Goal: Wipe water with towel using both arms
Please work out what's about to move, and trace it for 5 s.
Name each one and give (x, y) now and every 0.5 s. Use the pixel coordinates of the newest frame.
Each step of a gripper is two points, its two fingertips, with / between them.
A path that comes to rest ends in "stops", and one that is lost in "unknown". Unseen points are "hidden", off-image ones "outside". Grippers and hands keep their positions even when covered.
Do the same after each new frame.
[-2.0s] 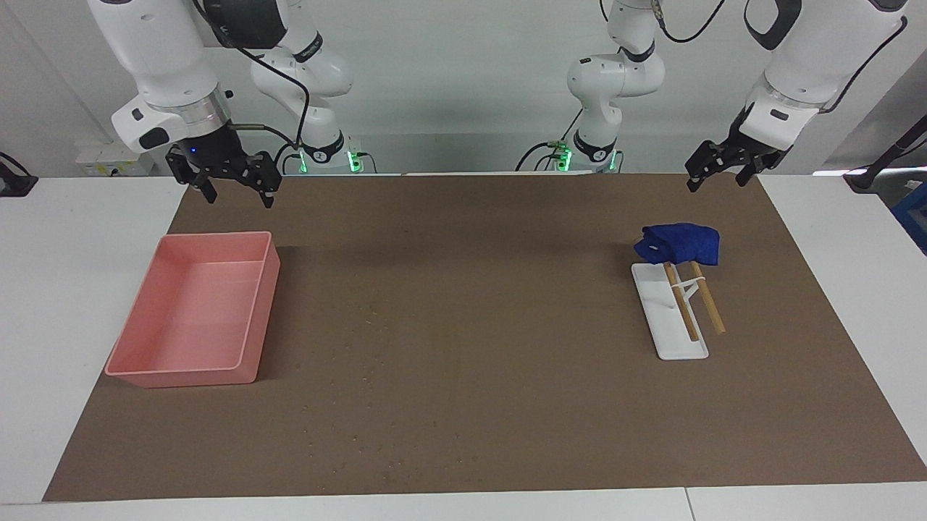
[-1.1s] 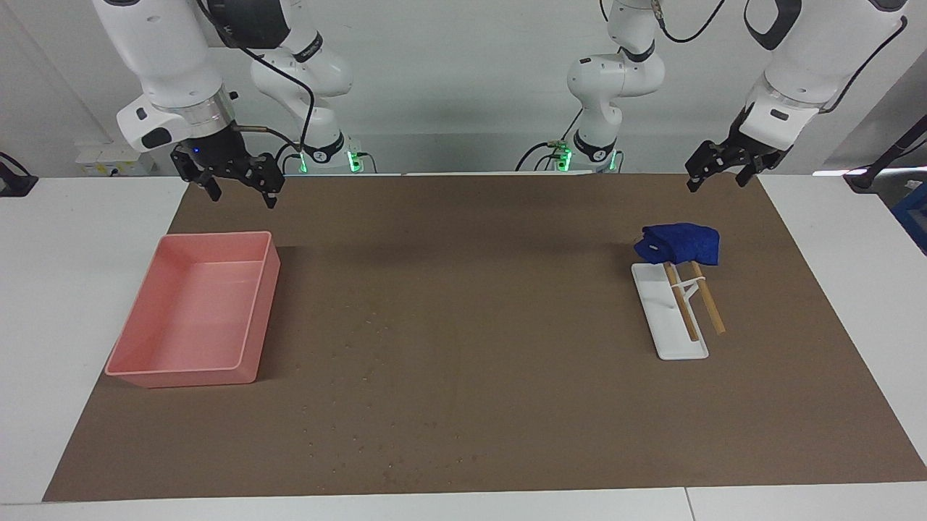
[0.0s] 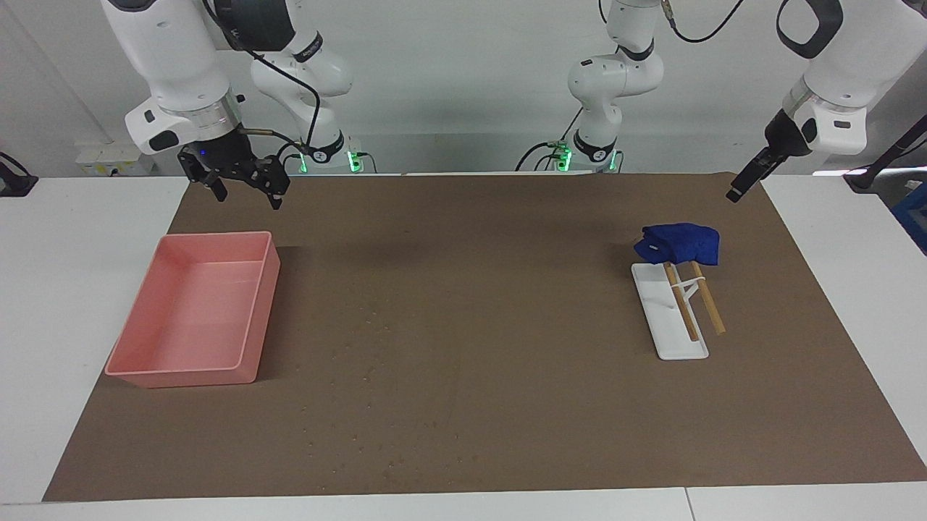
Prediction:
blue towel: (678, 243) (678, 243) (678, 243) (678, 243) (676, 243) (675, 244) (676, 242) (669, 235) (632, 217) (550, 200) (481, 188)
robot's left gripper: (734, 196)/(761, 174) (725, 216)/(728, 185) (715, 237)/(705, 204) (704, 259)/(691, 227) (699, 260)/(686, 228) (693, 261)/(681, 231) (687, 251)/(683, 242) (672, 234)/(670, 227) (625, 214)/(622, 206) (551, 195)/(547, 188) (486, 184)/(480, 177)
robot's right gripper: (225, 197)/(276, 206) (225, 197)/(276, 206) (225, 198)/(276, 206) (226, 198)/(276, 206) (226, 198)/(277, 206) (226, 198)/(277, 206) (226, 198)/(277, 206) (226, 198)/(277, 206) (233, 199)/(281, 210) (309, 192)/(344, 211) (365, 185)/(391, 208)

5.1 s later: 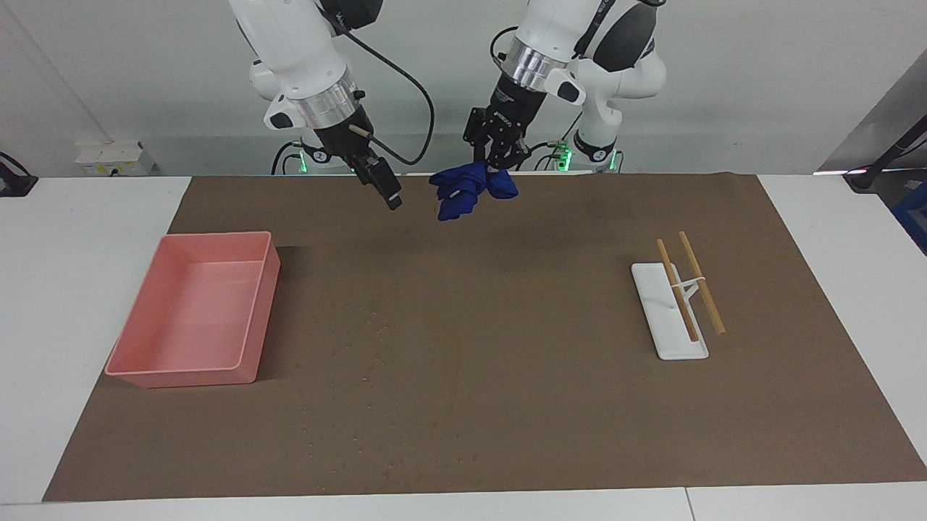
blue towel: (471, 187) (451, 170) (439, 160) (435, 160) (433, 165) (428, 170) (408, 186) (393, 253) (372, 373) (372, 414) (380, 393)
robot's left gripper: (481, 181)/(475, 175) (461, 161)/(453, 155) (442, 154)/(436, 148) (434, 149)/(427, 143) (432, 149)/(425, 143) (442, 156)/(421, 138) (469, 169)/(438, 141) (495, 183)/(482, 154) (533, 184)/(535, 154) (597, 188)/(609, 158) (654, 188)/(681, 165)
robot's right gripper: (369, 184)/(395, 207) (395, 176)/(417, 201) (408, 175)/(425, 202) (419, 172)/(435, 197) (425, 188)/(429, 194) (419, 194)/(420, 197) (395, 223)/(396, 226) (376, 323)/(377, 325) (359, 420)/(361, 423) (368, 440)/(370, 442) (373, 401)/(375, 403)

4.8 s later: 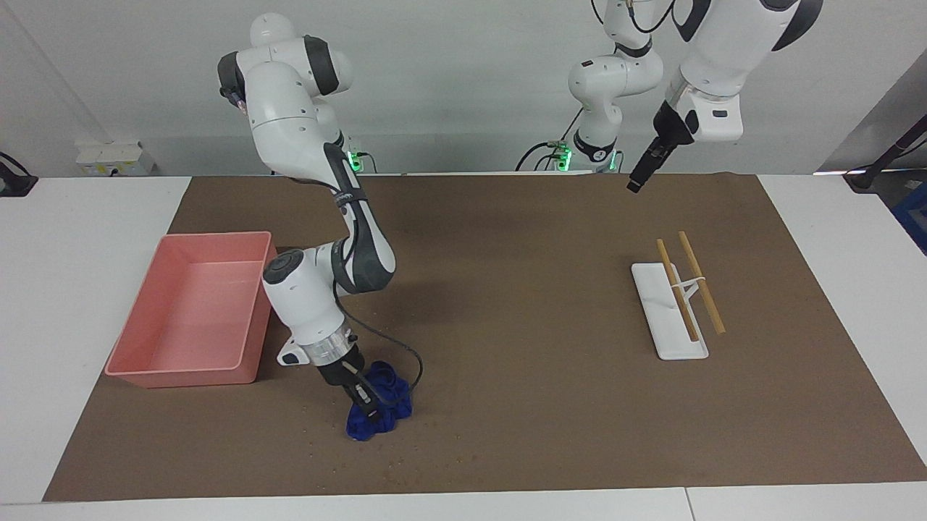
blue towel: (380, 401) (381, 383) (378, 321) (377, 280) (345, 262) (316, 327) (315, 391) (320, 415) (337, 389) (349, 337) (343, 279)
robot's left gripper: (634, 189)/(656, 162) (675, 186)/(709, 167) (693, 186)/(732, 172) (692, 207)/(732, 194) (689, 219)/(729, 205) (687, 219)/(728, 206) (684, 216)/(729, 209) (669, 214)/(717, 211) stops
robot's right gripper: (371, 417)/(373, 420) (375, 379)/(377, 381) (370, 321)/(372, 323) (369, 277)/(371, 279) (341, 272)/(343, 274) (305, 335)/(308, 336) (298, 426)/(300, 428) (317, 435)/(319, 438) (338, 399)/(340, 401) (355, 347)/(358, 349) (347, 283)/(350, 285)

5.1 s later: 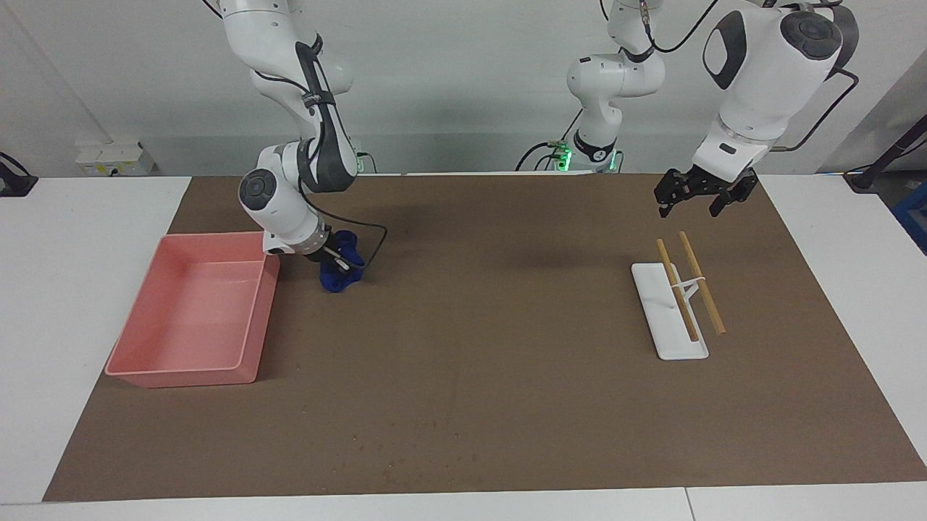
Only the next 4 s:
blue towel: (340, 262) (338, 255) (257, 250) (190, 250) (192, 249) (202, 254) (223, 277) stops
robot's right gripper: (345, 270)/(347, 272) (320, 264)/(323, 266) (239, 262)/(242, 264) (178, 259)/(181, 261) (181, 257)/(184, 259) (193, 260)/(196, 262) (196, 272)/(217, 280) (227, 252)/(271, 257) (219, 212)/(270, 218)

